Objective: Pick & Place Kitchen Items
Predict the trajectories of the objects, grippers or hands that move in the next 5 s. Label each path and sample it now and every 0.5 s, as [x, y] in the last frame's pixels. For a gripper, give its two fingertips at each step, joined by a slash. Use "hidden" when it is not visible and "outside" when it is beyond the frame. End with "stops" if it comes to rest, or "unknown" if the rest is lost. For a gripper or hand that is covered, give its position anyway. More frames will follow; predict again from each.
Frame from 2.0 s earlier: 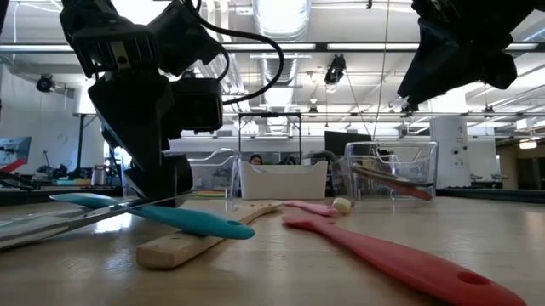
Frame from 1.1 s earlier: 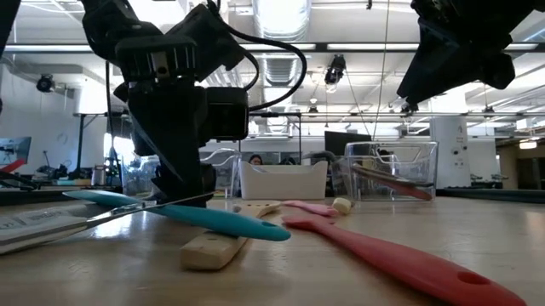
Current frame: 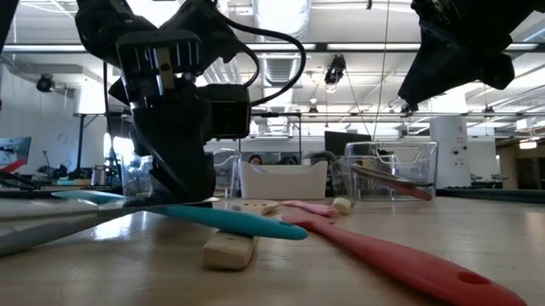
metal knife: [89, 214] [100, 207] [92, 145] [170, 115] [247, 84] [284, 92] [284, 125] [279, 148] [276, 163] [275, 173] [276, 176]
teal silicone spatula: [179, 214] [158, 212] [131, 213] stops
wooden slotted spatula: [241, 232] [225, 233] stops
robot's left gripper: [203, 204]/[202, 186] [202, 173]/[202, 172] [204, 104]/[204, 103] outside outside [263, 32]/[263, 32] [256, 90]/[256, 90] [253, 115]/[253, 115] [251, 136]/[251, 136] [250, 140]/[251, 138] [248, 143]/[256, 133]
robot's right gripper: [401, 97]/[407, 101] [401, 97]/[407, 101] [401, 97]/[407, 101] [402, 99]/[408, 104] [387, 93]/[392, 98] [372, 79]/[378, 83] [367, 80]/[373, 82] stops

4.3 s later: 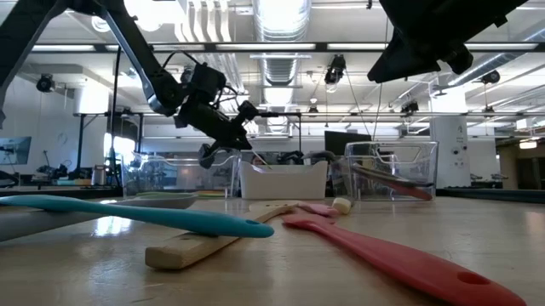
teal silicone spatula: [134, 213] [134, 213] [134, 213] [134, 213] [134, 213] [134, 213] [134, 213] [134, 213] [134, 213] [134, 213] [124, 190]
robot's left gripper: [251, 139]/[251, 139] [249, 141]/[254, 136] [250, 141]/[261, 126] [244, 135]/[257, 124] [240, 97]/[252, 86] [208, 28]/outside outside [103, 88]/[46, 42] [127, 133]/[64, 111] [118, 205]/[53, 204] [94, 182]/[86, 181]

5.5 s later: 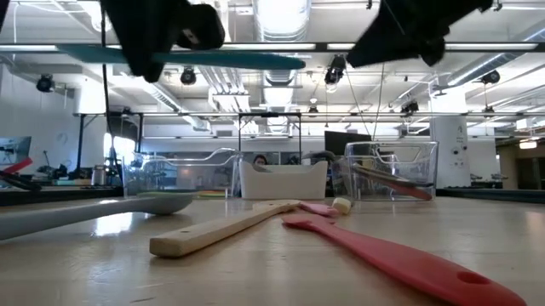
teal silicone spatula: [181, 58] [213, 55] [228, 31] [227, 34] [227, 33] [241, 29] [265, 52] [284, 65] [301, 37] [318, 2] [317, 1]
robot's left gripper: [153, 61]/[148, 57] [193, 56]/[192, 52] [214, 21]/[215, 15] [212, 27]/[213, 21] [209, 23]/[210, 17] [216, 23]/[216, 12] outside outside outside outside outside
robot's right gripper: [348, 62]/[352, 65] [327, 28]/[329, 34] outside/[303, 4] [280, 33]/[283, 31] [271, 55]/[275, 52] [280, 63]/[281, 63] [301, 77]/[301, 76] [333, 126]/[333, 126] [302, 23]/[302, 25] outside outside

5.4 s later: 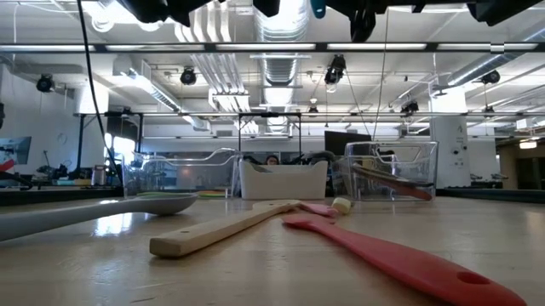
teal silicone spatula: [317, 1] [312, 1] [307, 1] [292, 4] [242, 26] [209, 65] [193, 106] [188, 141] [185, 168] [185, 183] [186, 189]
robot's left gripper: outside outside outside outside outside [227, 57]/[228, 56] [216, 106]/[217, 106] [209, 145]/[209, 146] [204, 168]/[204, 168] [201, 182]/[201, 183] [192, 175]/[194, 176]
robot's right gripper: outside outside outside/[294, 1] outside/[317, 4] [351, 53]/[355, 65] [350, 53]/[353, 62] [350, 54]/[353, 63] [352, 60]/[355, 67] [353, 61]/[356, 68] stops

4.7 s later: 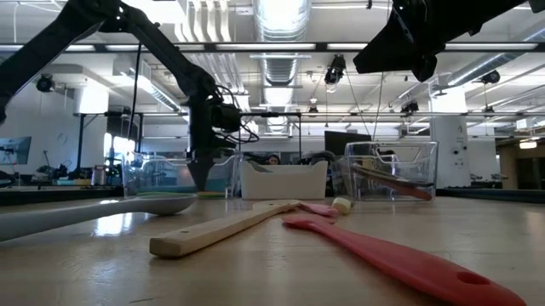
gray serving spoon: [91, 212] [91, 212] [91, 212] [91, 212] [91, 212] [91, 212] [91, 212] [91, 212] [91, 213] [105, 191] [141, 134]
robot's left gripper: [199, 182]/[201, 182] [191, 165]/[193, 165] [192, 119]/[195, 118] [200, 67]/[205, 62] [182, 53]/[189, 49] [154, 124]/[168, 117] [124, 152]/[136, 140] [132, 172]/[145, 160] [121, 212]/[133, 203] [120, 243]/[131, 244] [144, 200]/[146, 198]
robot's right gripper: [354, 65]/[357, 71] [354, 65]/[357, 70] [354, 64]/[357, 70] [354, 64]/[357, 70] [367, 69]/[368, 73] stops

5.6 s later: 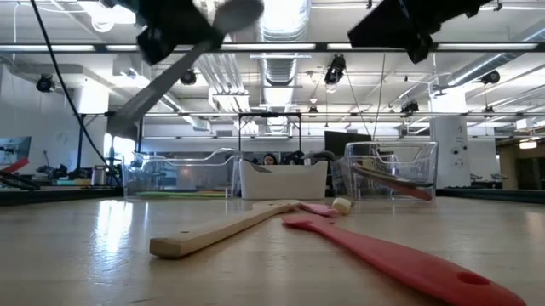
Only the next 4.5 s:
gray serving spoon: [184, 65] [227, 31] [244, 10] [222, 4] [218, 3] [218, 3] [216, 3] [247, 9] [300, 19] [342, 36]
robot's left gripper: [221, 36]/[223, 31] outside outside outside outside outside outside outside outside [239, 32]/[238, 9]
robot's right gripper: [349, 40]/[351, 46] outside/[312, 4] outside outside outside outside outside outside [293, 7]/[295, 8] [345, 57]/[346, 57]

